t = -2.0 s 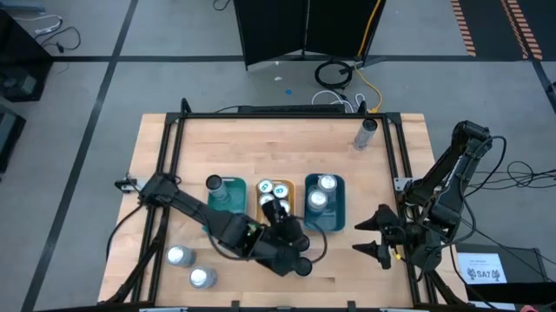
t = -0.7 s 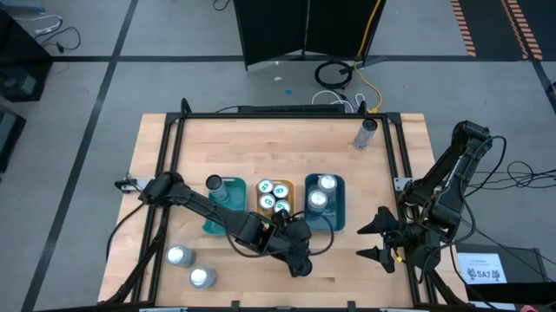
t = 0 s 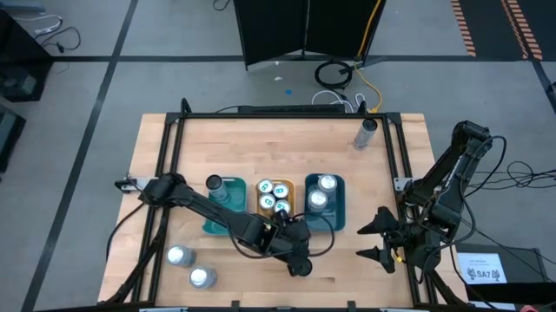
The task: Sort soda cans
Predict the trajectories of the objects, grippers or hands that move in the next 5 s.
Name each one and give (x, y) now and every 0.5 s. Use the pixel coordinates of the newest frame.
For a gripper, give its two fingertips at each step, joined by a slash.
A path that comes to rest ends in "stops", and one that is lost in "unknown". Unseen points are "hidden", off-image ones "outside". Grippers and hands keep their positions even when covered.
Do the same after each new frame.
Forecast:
slim silver can with black top: (218, 189) (218, 189) (218, 189) hidden hidden hidden hidden hidden (230, 211) stops
slim silver can with black top: hidden hidden hidden hidden (228, 193) (229, 190) (233, 187) (236, 188) stops
robot's left gripper: (300, 232)/(308, 251) (297, 231)/(304, 249) (299, 223)/(307, 240) (260, 192)/(268, 210) (219, 181)/(229, 195) (222, 178)/(231, 190) (227, 174)/(238, 184) (234, 176)/(245, 186) (234, 176)/(245, 186) (232, 178)/(246, 192) (227, 172)/(241, 186)
robot's right gripper: (356, 253)/(357, 233) (357, 254)/(358, 235) (357, 254)/(358, 234) (354, 250)/(356, 232) (345, 235)/(350, 220) (340, 228)/(347, 215) stops

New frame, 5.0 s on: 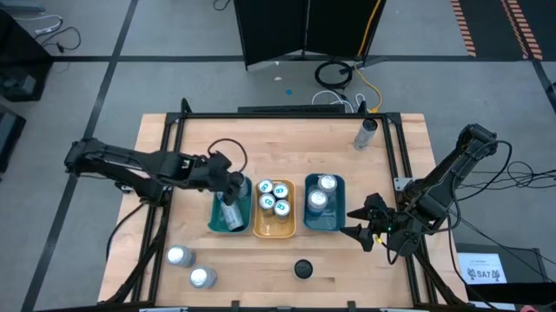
robot's left gripper: (227, 172)/(241, 186) (216, 168)/(229, 181) (216, 176)/(225, 193) (221, 180)/(223, 202) (227, 188)/(225, 211) (240, 209)/(223, 223) (241, 216)/(223, 227) (242, 219)/(226, 229) (245, 219)/(233, 229) (245, 217)/(233, 228) (244, 209)/(234, 223)
robot's right gripper: (340, 229)/(347, 215) (338, 222)/(345, 209) (331, 213)/(339, 202) (322, 221)/(331, 210) (314, 226)/(324, 218) (312, 228)/(321, 221) (311, 229)/(320, 221) (311, 230)/(320, 222) (313, 235)/(321, 226) stops

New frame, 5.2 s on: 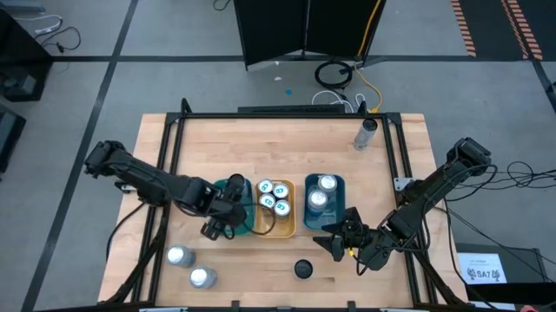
slim silver can with black top: hidden (226, 204) (217, 182) (215, 182) (219, 183) (221, 184) stops
robot's left gripper: (240, 204)/(232, 219) (232, 195)/(229, 213) (217, 170)/(221, 187) (213, 173)/(220, 187) (215, 173)/(223, 184) (216, 174)/(224, 185) (217, 176)/(226, 187) (218, 180)/(227, 191) (217, 178)/(227, 192) (219, 179)/(227, 197) (212, 174)/(220, 191)

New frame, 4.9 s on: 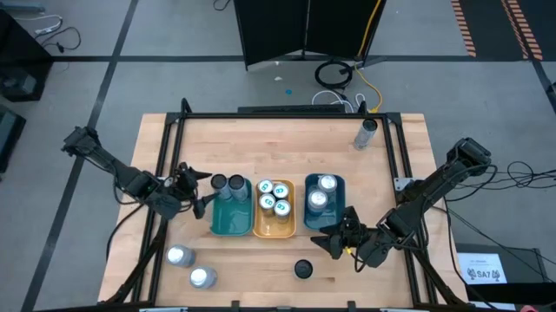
robot's left gripper: (213, 175)/(221, 193) (217, 179)/(221, 196) (226, 174)/(230, 195) (267, 204)/(268, 233) (302, 235)/(301, 262) (306, 255)/(304, 280) (307, 256)/(305, 281) (319, 264)/(318, 290) (321, 257)/(323, 283) (329, 251)/(333, 278) (328, 247)/(333, 276)
robot's right gripper: (311, 238)/(319, 229) (309, 236)/(318, 226) (315, 253)/(321, 240) (333, 267)/(339, 252) (349, 277)/(354, 261) (356, 281)/(359, 264) stops

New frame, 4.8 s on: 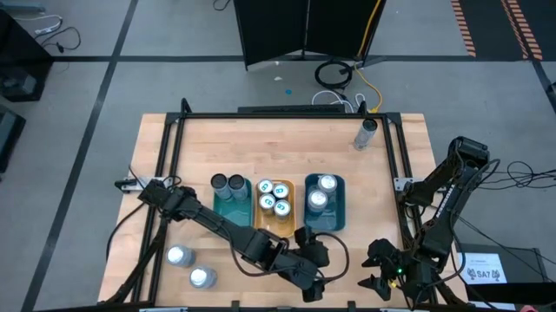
robot's left gripper: (328, 249)/(333, 278) (326, 250)/(330, 278) (315, 254)/(316, 282) (307, 258)/(307, 284) (306, 261)/(306, 280) (289, 235)/(293, 255) (243, 203)/(255, 218) (214, 197)/(229, 205) (215, 191)/(230, 197) stops
robot's right gripper: (358, 284)/(362, 266) (358, 284)/(362, 266) (358, 283)/(362, 266) (358, 283)/(362, 266) (358, 283)/(361, 266) (358, 283)/(361, 266) (356, 281)/(360, 264) (351, 276)/(357, 260) (346, 271)/(353, 256) stops

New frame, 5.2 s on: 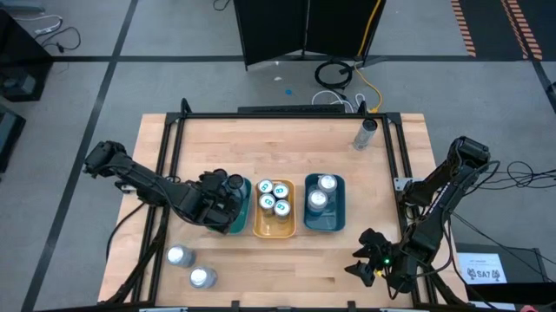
robot's left gripper: (214, 186)/(232, 192) (209, 186)/(228, 193) (207, 178)/(225, 191) (218, 170)/(225, 194) (222, 167)/(225, 192) (227, 156)/(234, 181) (235, 148)/(246, 171) (237, 145)/(250, 167) stops
robot's right gripper: (345, 269)/(352, 255) (345, 269)/(353, 255) (340, 259)/(348, 248) (332, 205)/(340, 194) (324, 170)/(337, 168) (351, 166)/(368, 167) (365, 152)/(381, 149) (361, 140)/(377, 136) (360, 139)/(380, 135) (357, 134)/(378, 129) (361, 127)/(382, 124)

